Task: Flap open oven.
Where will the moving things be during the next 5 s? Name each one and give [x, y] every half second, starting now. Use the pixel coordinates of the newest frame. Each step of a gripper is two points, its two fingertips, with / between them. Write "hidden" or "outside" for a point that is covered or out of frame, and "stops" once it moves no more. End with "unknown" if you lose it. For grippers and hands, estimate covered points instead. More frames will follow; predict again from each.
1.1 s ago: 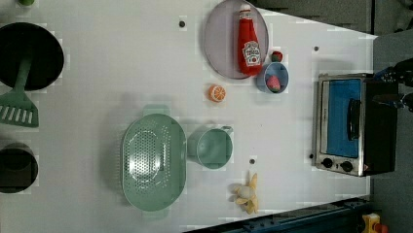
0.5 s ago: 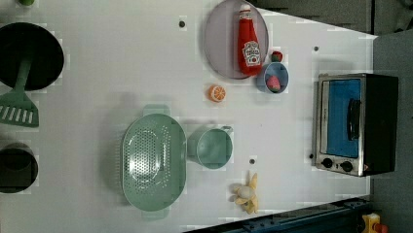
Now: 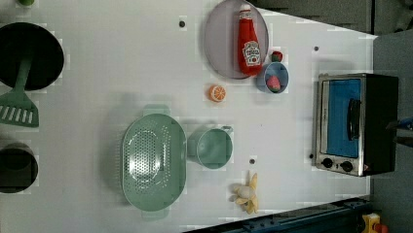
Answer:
blue oven door with black handle: [343, 118] [343, 118] [343, 118] [343, 118] [343, 118] [343, 118] [343, 118] [338, 118] [326, 118] [314, 117] [308, 117]
robot gripper: [387, 126]/[393, 140] [382, 133]/[385, 138] [379, 131]/[381, 134] [376, 128]/[376, 131] [362, 123]/[363, 126] [354, 120]/[355, 124] [350, 119]/[351, 123] [337, 118]/[338, 121] [314, 117]/[315, 120] [296, 116]/[297, 120] [288, 111]/[289, 115]

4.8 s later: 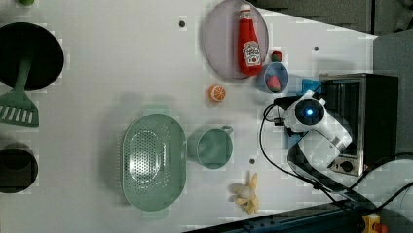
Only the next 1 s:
robot gripper: [290, 116]/[291, 120] [286, 103]/[287, 109] [341, 101]/[337, 108]

